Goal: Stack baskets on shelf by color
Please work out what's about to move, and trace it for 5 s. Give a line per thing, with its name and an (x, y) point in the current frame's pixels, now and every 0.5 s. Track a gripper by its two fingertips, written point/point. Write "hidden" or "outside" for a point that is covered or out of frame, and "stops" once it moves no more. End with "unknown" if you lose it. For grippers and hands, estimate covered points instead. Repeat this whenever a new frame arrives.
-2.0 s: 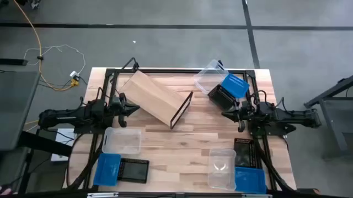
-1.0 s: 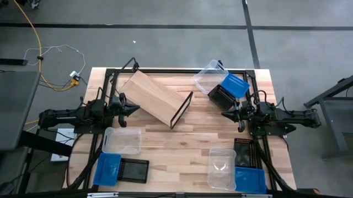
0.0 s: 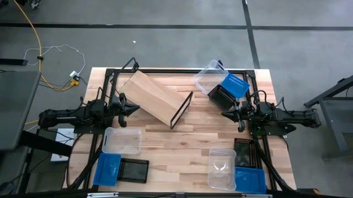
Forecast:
robot's right gripper: (221, 114)/(221, 114) (221, 114)/(221, 114) (221, 114)/(221, 114) (221, 114)/(221, 114) (221, 114)/(221, 114) (221, 114)/(221, 114) (221, 114)/(221, 114) (221, 114)/(221, 114) (237, 85)/(237, 85) (223, 90)/(224, 90) (228, 106)/(235, 110)

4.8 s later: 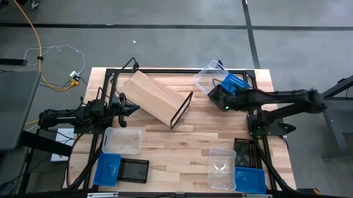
black perforated basket: (222, 98) (222, 98) (222, 98) (221, 102) (204, 78) (173, 80) (166, 94) (168, 99) (169, 101) stops
robot's right gripper: (228, 104)/(236, 106) (228, 104)/(234, 109) (231, 105)/(233, 107) (233, 104)/(234, 104) (218, 69)/(218, 69) (174, 68)/(174, 68) (170, 87)/(170, 87) (174, 91)/(174, 91) (175, 92)/(175, 92) (175, 93)/(175, 93) (173, 94)/(177, 90)

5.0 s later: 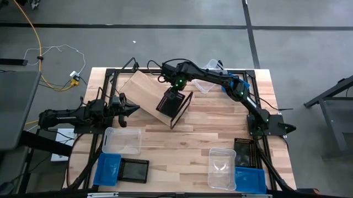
robot's right gripper: (173, 94)/(177, 90) (160, 90)/(161, 88) (163, 90)/(163, 90) (166, 90)/(166, 90) (160, 93)/(160, 93) (154, 99)/(154, 99) (152, 102)/(152, 102) (154, 104)/(154, 104) (154, 103)/(154, 103) (162, 93)/(162, 93) (181, 92)/(181, 92)

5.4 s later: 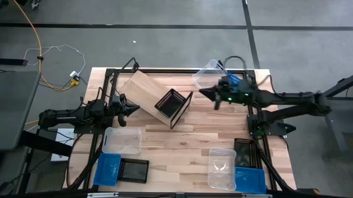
black perforated basket: (133, 170) (133, 170) (133, 170) (133, 170) (133, 170) (133, 170) (135, 173) (138, 175) (145, 157) (154, 124) (162, 98)
robot's left gripper: (140, 107)/(140, 107) (139, 101)/(139, 103) (149, 121)/(143, 130) (151, 151)/(144, 158) (149, 167)/(141, 169) (152, 165)/(145, 167) (154, 168)/(148, 170) (151, 168)/(151, 168) (157, 147)/(157, 147) (155, 82)/(155, 82) (167, 87)/(167, 87)
robot's right gripper: (199, 90)/(199, 90) (206, 88)/(206, 88) (206, 89)/(206, 89) (205, 92)/(205, 92) (205, 95)/(205, 95) (205, 93)/(205, 93) stops

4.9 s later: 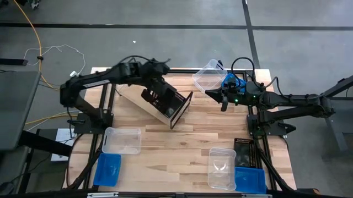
black perforated basket: (162, 97) (164, 101) (165, 105) (166, 106) (168, 106) (168, 106) stops
robot's left gripper: (166, 85)/(166, 85) (170, 91)/(170, 91) (171, 93)/(170, 94) (173, 93)/(169, 97) (162, 87)/(161, 90) (152, 100)/(152, 100) (152, 105)/(152, 105) (154, 108)/(154, 108) (154, 110)/(154, 110) (152, 94)/(152, 94) (144, 80)/(144, 80)

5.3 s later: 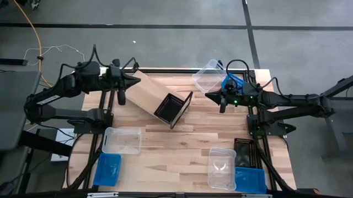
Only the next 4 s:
black perforated basket: (245, 153) (245, 153) (245, 153) (245, 153) (245, 153) (245, 153) (245, 153) (241, 153) (228, 138)
clear plastic basket: (222, 169) (222, 169) (222, 169) (222, 169) (222, 169) (222, 169) (222, 169) (215, 168) (205, 166)
robot's left gripper: (140, 79)/(140, 79) (148, 90)/(148, 90) (146, 96)/(146, 96) stops
robot's right gripper: (205, 94)/(205, 94) (205, 94)/(205, 94) (208, 88)/(208, 88) (222, 114)/(223, 110) (239, 139)/(243, 134) (241, 142)/(244, 138) (241, 142)/(244, 138) (241, 141)/(243, 138) (241, 128)/(241, 128)

